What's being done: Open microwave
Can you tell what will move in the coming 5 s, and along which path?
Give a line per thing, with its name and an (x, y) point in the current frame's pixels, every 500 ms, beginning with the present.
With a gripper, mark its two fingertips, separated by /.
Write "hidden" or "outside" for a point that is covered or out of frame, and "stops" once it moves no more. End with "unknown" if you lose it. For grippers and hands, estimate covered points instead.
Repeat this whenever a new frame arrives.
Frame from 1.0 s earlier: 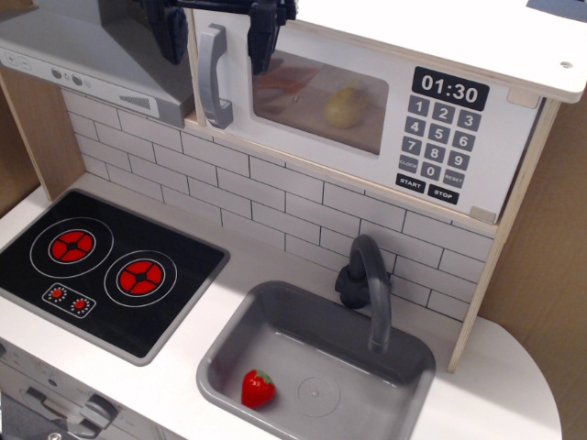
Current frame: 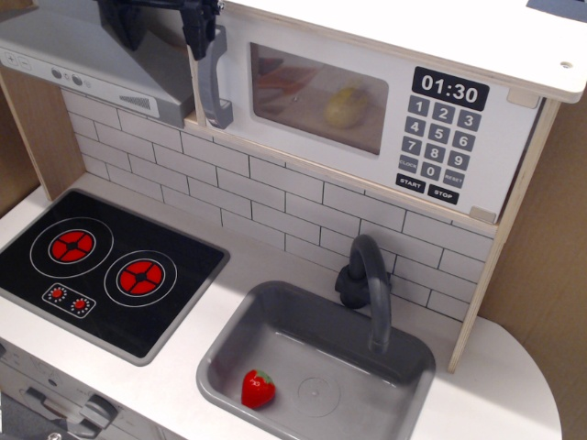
white microwave door: (354, 112) (354, 112) (354, 112) (354, 112) (352, 113) (349, 117) (345, 120) (343, 122) (343, 122) (342, 131) (338, 176)
black two-finger gripper: (131, 49)/(199, 59) (157, 54)/(220, 66) (173, 67)/(226, 77) (188, 86)/(219, 93) (165, 88)/(194, 94) (109, 89)/(157, 98) (53, 90)/(119, 101) (23, 70)/(98, 76) (36, 47)/(106, 43) (80, 85)/(153, 82) (104, 146)/(183, 147)

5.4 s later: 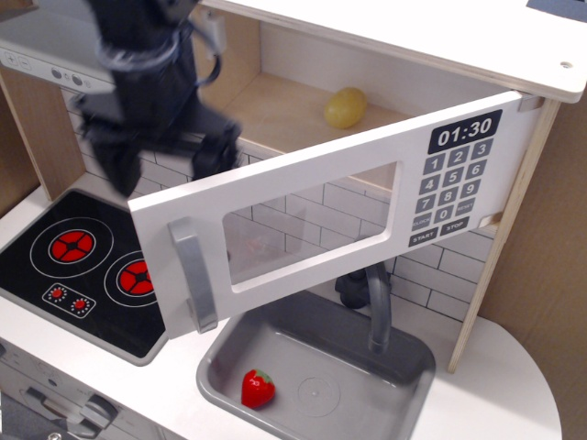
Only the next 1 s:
white microwave door: (334, 213) (363, 257) (396, 286)
black two-finger gripper: (124, 195)/(207, 200) (157, 264)/(244, 279) (215, 302)/(305, 322)

